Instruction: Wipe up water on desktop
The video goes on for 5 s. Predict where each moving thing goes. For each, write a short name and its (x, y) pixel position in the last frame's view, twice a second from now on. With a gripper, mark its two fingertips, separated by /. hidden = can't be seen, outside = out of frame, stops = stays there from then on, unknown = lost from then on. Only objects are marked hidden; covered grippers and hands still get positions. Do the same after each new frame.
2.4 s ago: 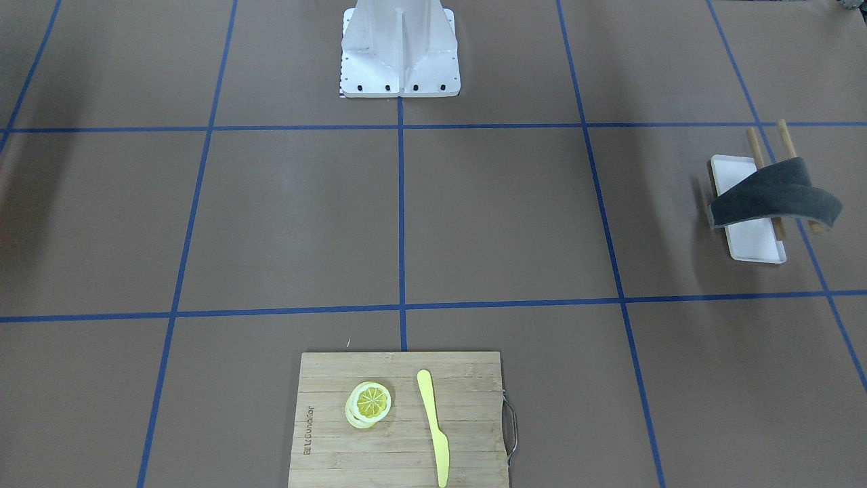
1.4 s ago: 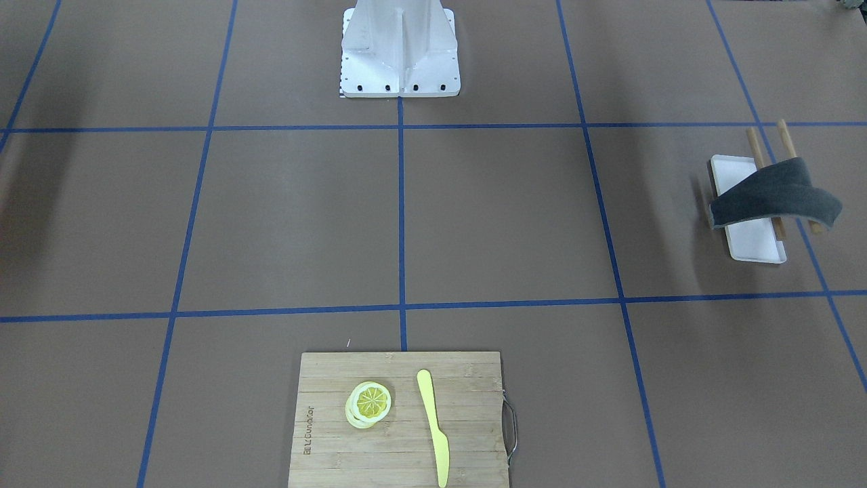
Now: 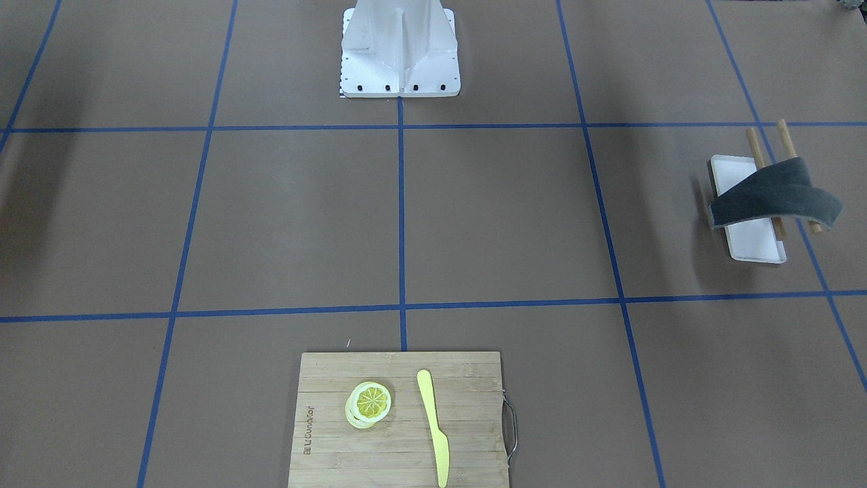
robot's left gripper: outside outside outside/(853, 183) outside/(833, 201) (856, 219)/(819, 206) (838, 215)/(813, 206) (834, 215)/(811, 205) (820, 209)/(819, 208) (819, 206)/(819, 206) (827, 211)/(814, 205) (845, 212)/(809, 197)

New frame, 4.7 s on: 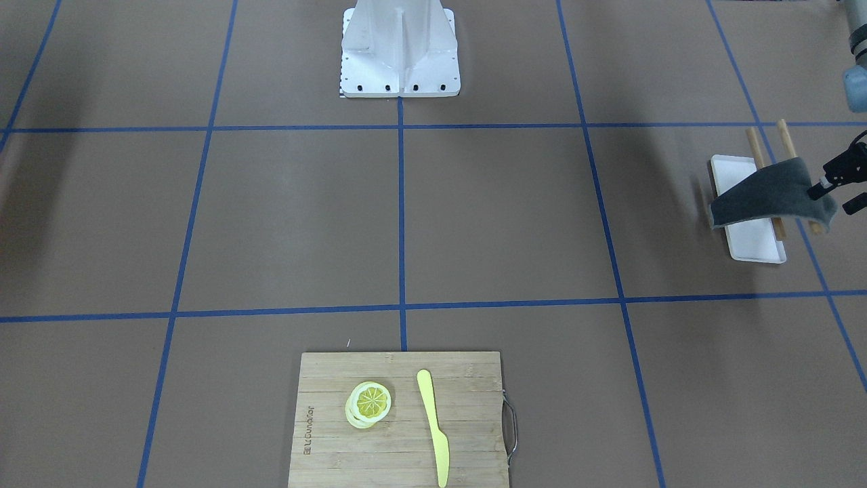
grey and pink cloth: (772, 197) (771, 197) (770, 197) (769, 197) (768, 197) (771, 196) (776, 194) (781, 193) (754, 195) (717, 198) (643, 195)
robot's left gripper: (841, 212)/(810, 199) (842, 211)/(806, 196) (832, 211)/(798, 196) (818, 210)/(798, 202) (808, 207)/(806, 206) (808, 206)/(806, 205) (811, 202)/(809, 201) (819, 193)/(817, 192) (809, 182)/(807, 181) (756, 193)/(754, 192) (679, 191)/(677, 191)

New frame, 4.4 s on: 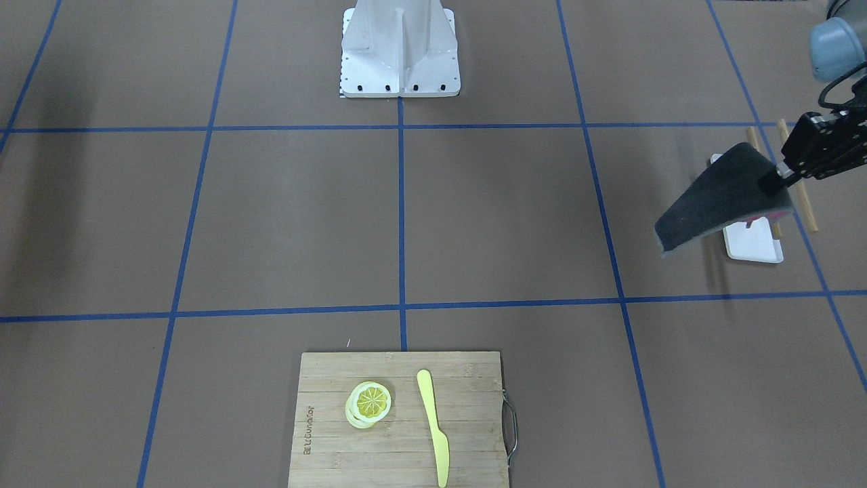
grey and pink cloth: (725, 198) (652, 195) (578, 192) (512, 188) (487, 175) (462, 162) (440, 143) (420, 124) (412, 120) (403, 121) (395, 122)
robot's left gripper: (765, 192)/(764, 191) (687, 192)/(686, 191) (594, 191)/(592, 191) (529, 179)/(528, 179) (495, 160)/(493, 159) (479, 148)/(478, 147) (457, 125)/(455, 124) (440, 103)/(439, 101) (430, 99)/(429, 97) (422, 96)/(420, 94) (409, 96)/(408, 94)
robot's right gripper: outside outside (105, 168)/(45, 209) (219, 154)/(164, 198) (316, 141)/(265, 186) (363, 126)/(313, 173) (372, 123)/(322, 170) (377, 124)/(328, 169) (392, 123)/(342, 167) (400, 133)/(350, 173) (401, 143)/(351, 180)

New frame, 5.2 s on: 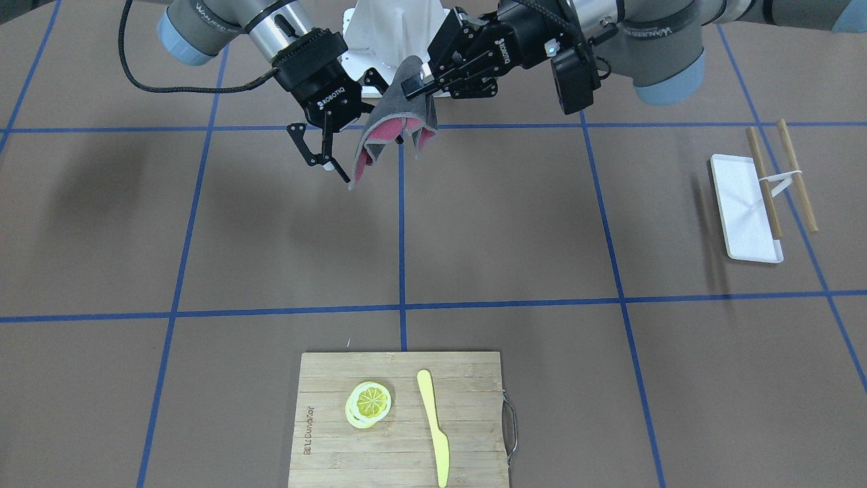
grey and pink cloth: (393, 122) (390, 127) (391, 131) (393, 136) (385, 148) (357, 184) (352, 197) (351, 206) (351, 215) (348, 219) (344, 223)
robot's left gripper: (405, 96)/(404, 94) (395, 105)/(394, 103) (397, 103)/(396, 102) (400, 103)/(399, 102) (411, 115)/(406, 108) (494, 156)/(470, 124) (595, 187)/(569, 159) (686, 217)/(646, 184) (815, 246)/(752, 208) outside/(829, 229) outside
robot's right gripper: (402, 144)/(352, 181) (404, 144)/(355, 179) (393, 160)/(372, 175) (381, 169)/(380, 170) (371, 174)/(370, 174) (370, 172)/(369, 173) (365, 175)/(364, 176) (348, 190)/(347, 190) (345, 193)/(344, 193) stops

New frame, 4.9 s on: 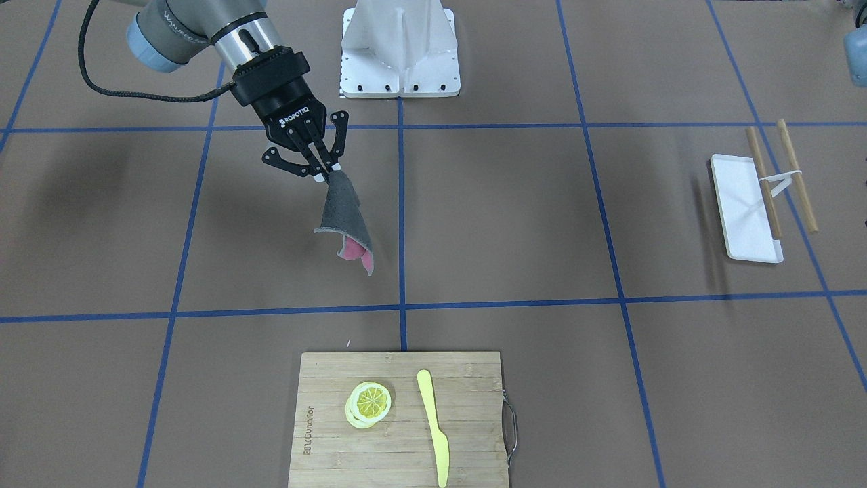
grey and pink cloth: (345, 222) (340, 225) (335, 227) (299, 240) (251, 257) (249, 265) (266, 270) (288, 273) (349, 262) (394, 253) (310, 264)
robot's right gripper: (341, 194)/(340, 195) (339, 195)/(338, 196) (335, 198)/(334, 199) (287, 225)/(286, 225) (213, 248)/(212, 248) (113, 274)/(112, 274) (164, 287)/(163, 287) (328, 263)/(327, 263) (431, 238)/(430, 238) (409, 255)/(408, 255) (289, 277)/(288, 277)

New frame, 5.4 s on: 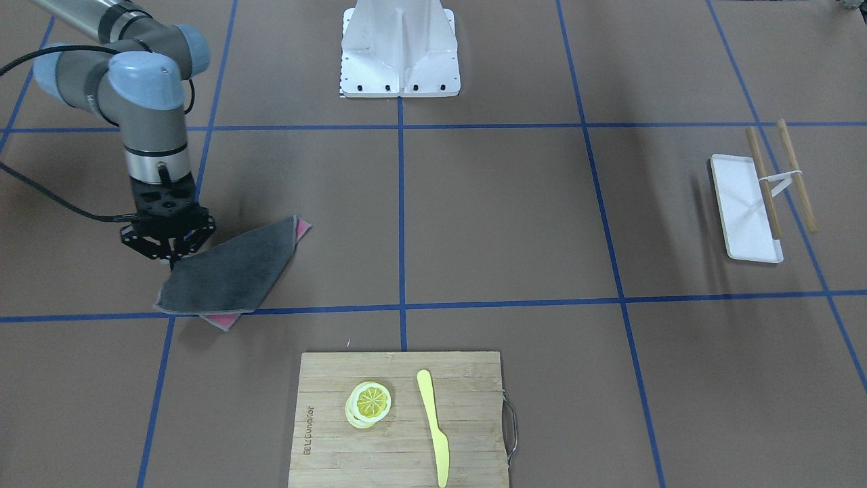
grey and pink cloth: (234, 274) (224, 277) (214, 280) (260, 276) (329, 269) (320, 270) (199, 280) (146, 278) hidden hidden hidden
robot's right gripper: (178, 273)/(177, 274) (145, 288)/(144, 288) (306, 278)/(306, 278) (423, 252)/(422, 252) (392, 258)/(391, 258) (268, 261)/(267, 261) (141, 275)/(140, 275) (83, 262)/(82, 262) (27, 238)/(25, 238) outside outside

